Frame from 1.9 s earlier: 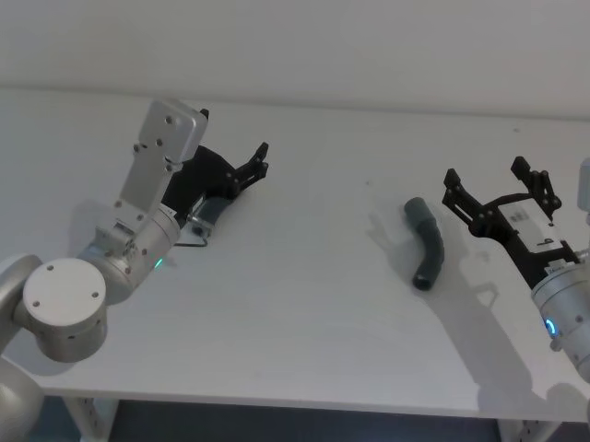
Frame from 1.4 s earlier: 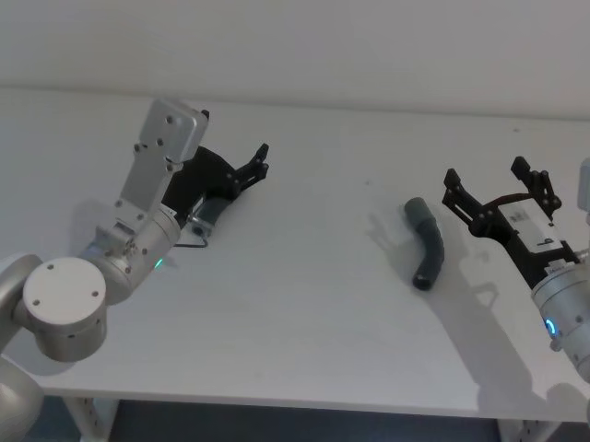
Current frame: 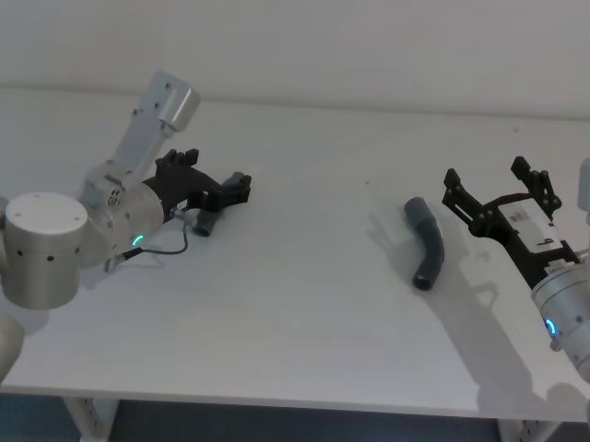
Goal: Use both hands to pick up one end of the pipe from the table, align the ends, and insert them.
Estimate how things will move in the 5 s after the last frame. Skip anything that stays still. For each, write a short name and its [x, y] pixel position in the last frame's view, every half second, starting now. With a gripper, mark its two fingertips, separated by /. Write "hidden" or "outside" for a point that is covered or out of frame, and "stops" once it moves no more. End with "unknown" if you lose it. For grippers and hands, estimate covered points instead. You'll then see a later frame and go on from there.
robot's left gripper: [197, 155]/[247, 183] [193, 167]/[242, 194] [186, 172]/[234, 199] [199, 173]/[244, 202] [209, 177]/[252, 205] [215, 180]/[258, 208] [226, 185]/[252, 203] [231, 190]/[246, 200] stops
robot's right gripper: [450, 172]/[515, 159] [450, 172]/[515, 159] [450, 172]/[515, 159] [450, 172]/[515, 159] [450, 172]/[515, 159] [450, 172]/[515, 159] [450, 172]/[515, 159] [447, 173]/[511, 159] [437, 190]/[499, 174] [421, 221]/[482, 209] [409, 231]/[469, 219]

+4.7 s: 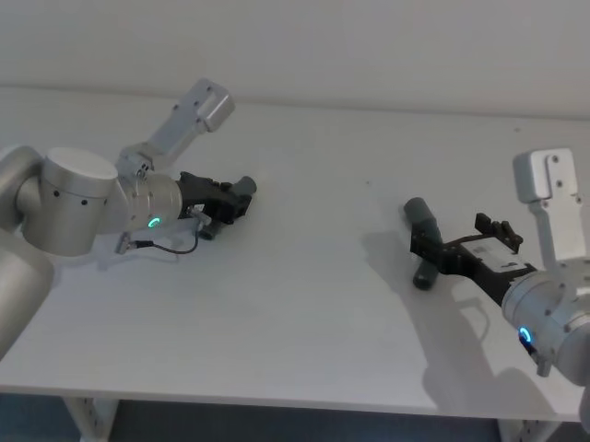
gray pipe with white connector: [231, 203] [231, 203] [231, 203] [231, 203] [231, 203] [231, 203] [232, 202] [233, 188] [241, 159] [255, 146] [269, 152]
bent gray pipe: [429, 242] [429, 242] [429, 242] [429, 242] [427, 242] [422, 241] [418, 240] [413, 228] [409, 206] [405, 200] [401, 206]
robot's left gripper: [231, 190]/[246, 200] [231, 190]/[246, 200] [231, 190]/[246, 200] [231, 190]/[246, 200] [231, 190]/[246, 200] [231, 190]/[246, 200] [231, 190]/[246, 200] [233, 176]/[248, 187] [245, 140]/[259, 154] [265, 129]/[276, 146] [282, 137]/[289, 158]
robot's right gripper: [416, 227]/[476, 215] [405, 232]/[464, 220] [398, 233]/[456, 224] [395, 236]/[453, 229] [399, 237]/[443, 232] [413, 237]/[430, 235] [413, 237]/[429, 235] [405, 224]/[421, 221] [399, 197]/[415, 192] [393, 197]/[408, 188] [392, 209]/[404, 197]

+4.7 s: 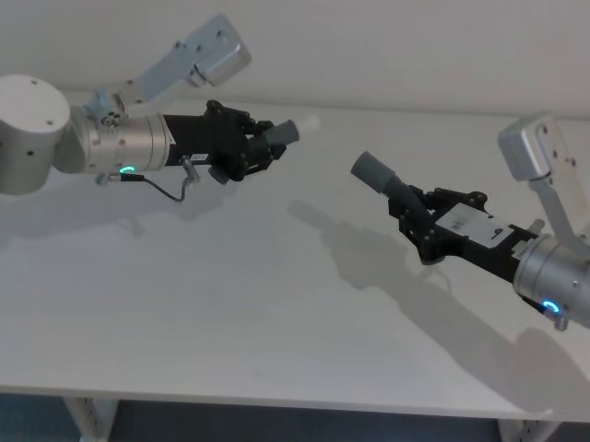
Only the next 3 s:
gray pipe with white connector: [261, 145] [275, 157] [276, 176] [279, 182] [283, 187] [287, 192] [289, 195]
bent gray pipe: [403, 201] [400, 210] [397, 218] [395, 221] [394, 221] [395, 218] [395, 216]
robot's left gripper: [272, 130]/[282, 149] [288, 146]/[293, 168] [287, 164]/[289, 188] [289, 171]/[289, 195] [296, 177]/[296, 201] [300, 182]/[299, 206] [301, 187]/[299, 211]
robot's right gripper: [391, 202]/[405, 192] [391, 215]/[402, 202] [390, 224]/[400, 210] [387, 229]/[396, 214] [386, 227]/[396, 213] [388, 222]/[398, 208] [388, 219]/[398, 204]

